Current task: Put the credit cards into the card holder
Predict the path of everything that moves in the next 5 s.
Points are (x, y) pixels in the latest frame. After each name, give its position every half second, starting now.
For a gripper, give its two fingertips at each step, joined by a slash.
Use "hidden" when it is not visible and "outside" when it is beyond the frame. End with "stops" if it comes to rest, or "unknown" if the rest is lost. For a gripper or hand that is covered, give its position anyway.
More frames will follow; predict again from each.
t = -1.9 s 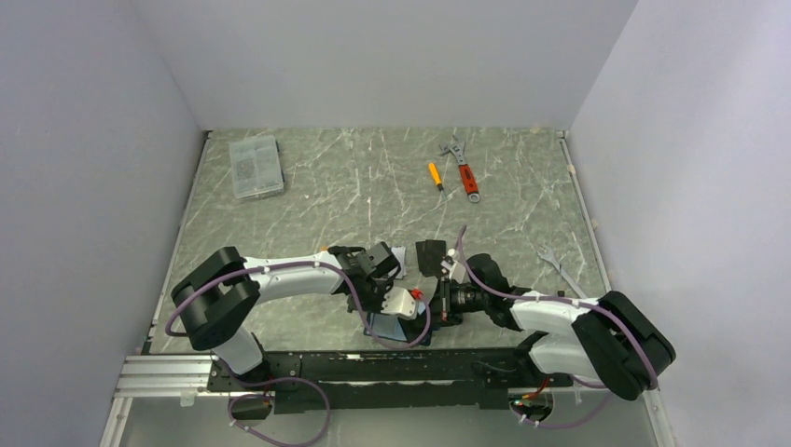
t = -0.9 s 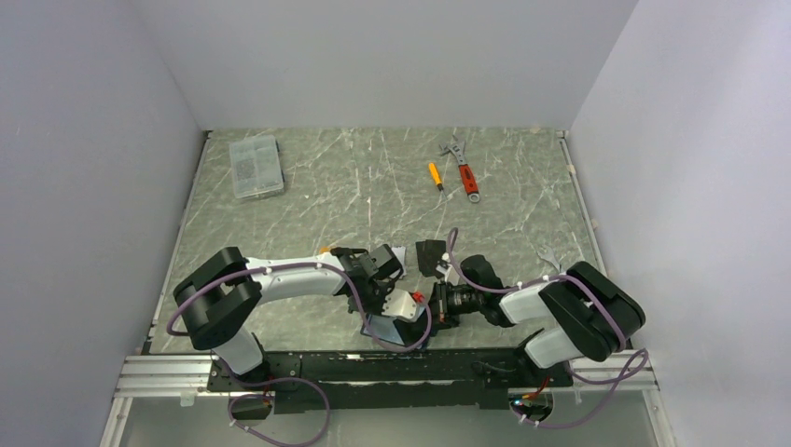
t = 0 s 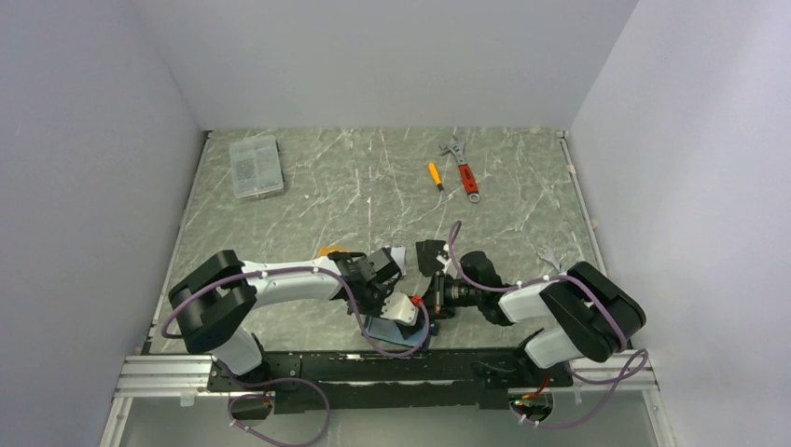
blue card holder: (399, 327) (404, 325) (409, 322) (409, 321) (411, 324) (415, 324) (416, 320) (413, 319) (412, 318) (411, 317) (406, 315)
robot's left gripper: (367, 310)/(367, 310) (369, 315)/(369, 315) (372, 320)/(372, 320) (373, 321)/(373, 321) (373, 321)/(373, 321) (374, 321)/(374, 321) (379, 328)/(379, 328) (384, 324)/(384, 324) (387, 324)/(387, 324) (387, 324)/(387, 324) (379, 314)/(379, 314)
robot's right gripper: (409, 314)/(409, 314) (410, 312)/(410, 313) (412, 313)/(412, 313) (410, 313)/(411, 313) (402, 316)/(413, 319) (406, 316)/(423, 319) (399, 309)/(419, 313) (392, 306)/(410, 312) (401, 299)/(424, 306) (416, 316)/(424, 318) (425, 313)/(425, 313)

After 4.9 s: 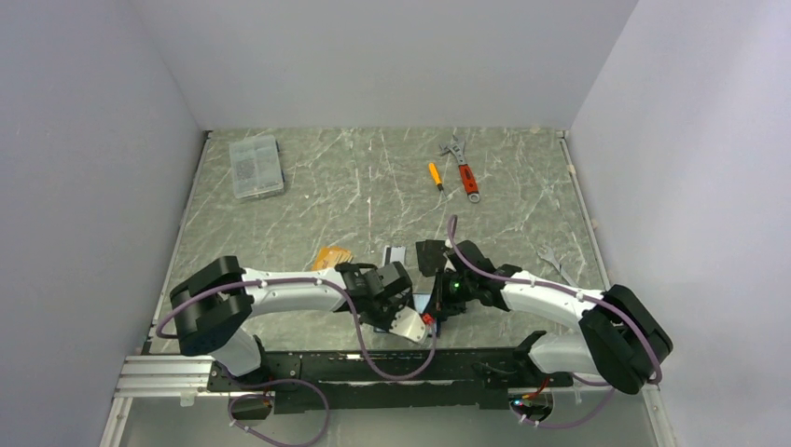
robot's left gripper: (383, 318)/(383, 318) (373, 305)/(373, 305) (369, 313)/(369, 313) (372, 314)/(372, 314) (365, 307)/(365, 307) (370, 310)/(370, 310) (368, 310)/(368, 310) (365, 304)/(364, 305) (343, 251)/(344, 260) (286, 217)/(296, 230) (305, 238)/(326, 255)
robot's right gripper: (424, 313)/(425, 314) (418, 317)/(418, 317) (408, 320)/(408, 320) (403, 317)/(403, 317) (408, 308)/(408, 308) (402, 314)/(402, 314) (396, 316)/(397, 316) (396, 306)/(399, 306) (394, 282)/(411, 282) (375, 262)/(394, 262) (365, 257)/(384, 257)

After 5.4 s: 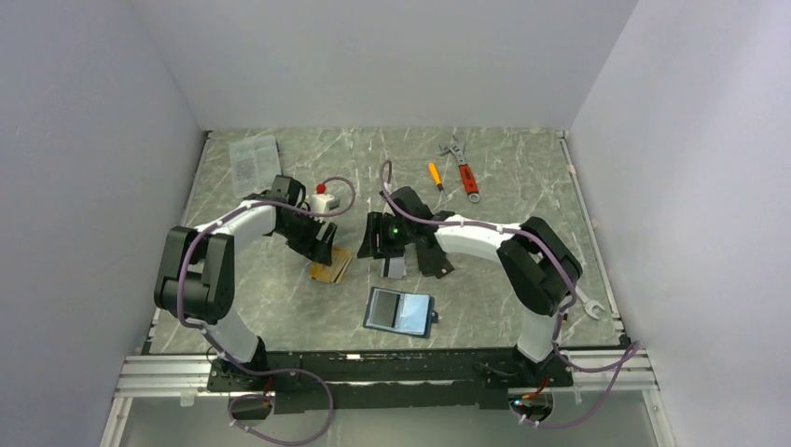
robot's left gripper: (314, 253)/(331, 263) (319, 256)/(327, 260) (325, 254)/(325, 254) (323, 254)/(323, 254) (325, 255)/(325, 255) (322, 253)/(322, 253) (326, 258)/(329, 259) (314, 249)/(322, 254) (315, 268)/(318, 272) stops
robot's right gripper: (358, 255)/(373, 256) (340, 252)/(352, 254) (335, 256)/(345, 258) (333, 259)/(341, 263) (330, 258)/(338, 262) (334, 263)/(341, 267) (341, 262)/(347, 266) (343, 262)/(349, 265) (340, 263)/(345, 265) (333, 257)/(339, 260) (332, 262)/(339, 265)

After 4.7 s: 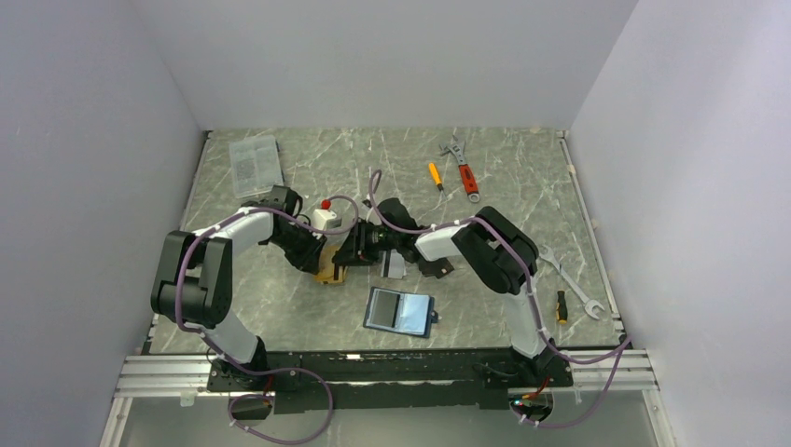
orange credit card: (331, 262) (331, 261) (333, 263) (342, 259) (355, 250) (357, 249) (356, 250) (357, 251) (353, 255) stops
robot's left gripper: (316, 269)/(318, 272) (317, 269)/(318, 272) (319, 269)/(320, 271) (314, 227)/(320, 236) (331, 223)/(336, 239) (345, 235)/(343, 246) (344, 241)/(344, 242) stops
robot's right gripper: (332, 260)/(339, 263) (328, 261)/(335, 264) (328, 268)/(329, 268) (344, 266)/(344, 266) (363, 254)/(363, 254) (360, 257)/(360, 257) (355, 260)/(355, 260) (361, 257)/(361, 256) (362, 238)/(364, 236) (357, 243)/(360, 240) (356, 244)/(356, 244)

